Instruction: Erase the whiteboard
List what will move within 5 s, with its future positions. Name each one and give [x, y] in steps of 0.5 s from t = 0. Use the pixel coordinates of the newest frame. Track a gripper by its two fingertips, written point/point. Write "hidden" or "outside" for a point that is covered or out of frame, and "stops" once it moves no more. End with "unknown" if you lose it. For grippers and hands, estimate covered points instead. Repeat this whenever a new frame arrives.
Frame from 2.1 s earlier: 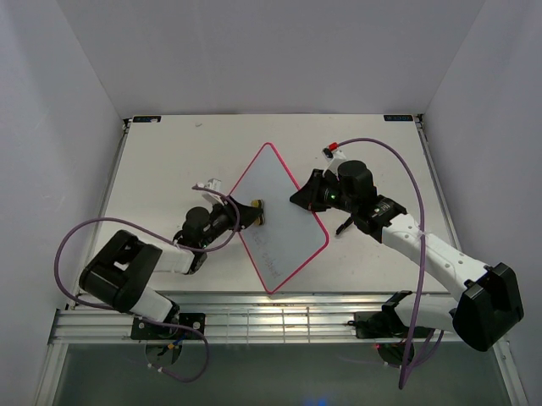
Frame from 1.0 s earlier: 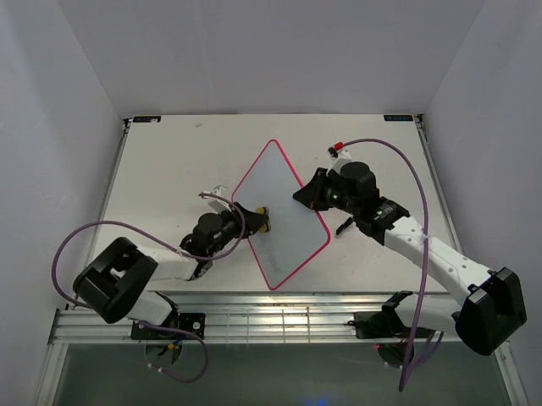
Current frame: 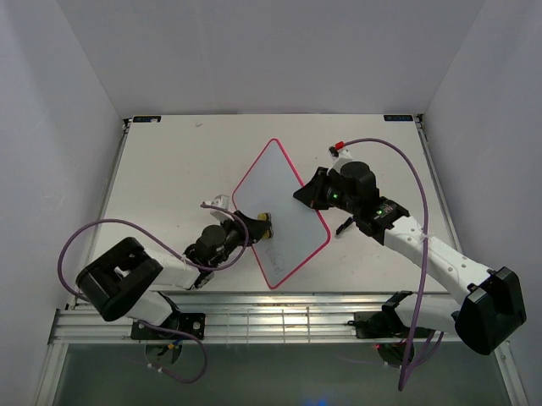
yellow eraser: [266, 225] [261, 236] [265, 229] [262, 240] [280, 241] [263, 253] [281, 248] [285, 250] [288, 253] [279, 257] [264, 259]
robot's left gripper: [265, 224]/[271, 223] [258, 236]/[264, 234] [274, 223]/[280, 222] [262, 242]/[268, 240] [282, 236]/[288, 235] [259, 252]/[266, 249] [288, 245]/[295, 244] [276, 253]/[283, 251] [276, 255]/[283, 254] [287, 256]/[294, 255] [260, 258]/[267, 255]

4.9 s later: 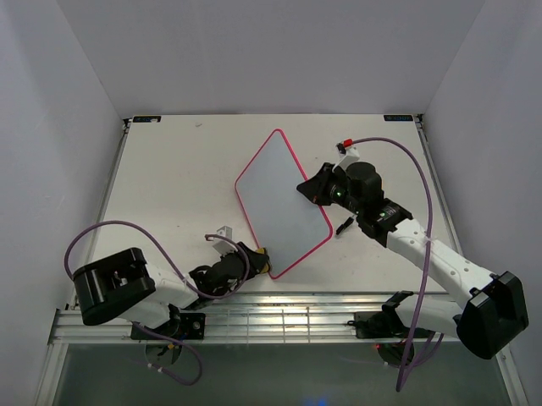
pink-framed whiteboard: [281, 206] [280, 211] [280, 214] [280, 214] [280, 214] [278, 216] [278, 217] [280, 217] [286, 221] [307, 200] [330, 183]
yellow eraser: [263, 261] [270, 249] [275, 247] [275, 255] [276, 261] [257, 252] [243, 212] [248, 198] [223, 180] [216, 224] [221, 232]
robot's left gripper: [260, 258]/[267, 255] [269, 241]/[276, 239] [270, 248]/[277, 246] [277, 253]/[284, 252] [274, 260]/[281, 258] [254, 250]/[260, 247] [240, 210]/[246, 206] [246, 196]/[252, 192] [218, 180]/[224, 175] [210, 230]/[218, 225] [205, 239]/[226, 228]
robot's right gripper: [298, 186]/[299, 186] [297, 191]/[298, 191] [298, 193]/[299, 193] [299, 191]/[299, 191] [298, 191]/[299, 191] [296, 193]/[297, 193] [296, 194]/[297, 194] [298, 194]/[298, 194] [307, 195]/[308, 195] [319, 173]/[320, 173] [344, 159]/[345, 159]

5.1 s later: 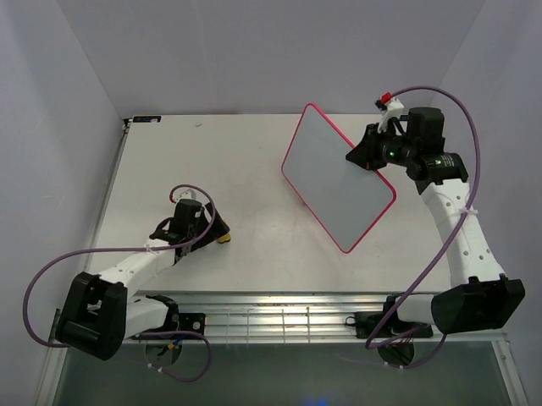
pink-framed whiteboard: [335, 179] [356, 164] [357, 174] stops
robot's left gripper: [205, 239]/[227, 228] [208, 228]/[231, 220] [212, 226]/[235, 223] [213, 227]/[236, 224] [213, 226]/[236, 224] [218, 227]/[239, 227] [219, 226]/[240, 226] [199, 219]/[225, 217] [167, 183]/[197, 176] [132, 183]/[167, 175] [131, 200]/[165, 193]
robot's right gripper: [347, 155]/[348, 155] [368, 139]/[369, 138] [369, 147]/[370, 147] [366, 153]/[367, 152] [367, 156]/[376, 151] [370, 162]/[382, 156] [365, 167]/[385, 158] [380, 157]/[404, 150] [399, 151]/[431, 154] [392, 202]/[425, 204] [396, 211]/[431, 212]

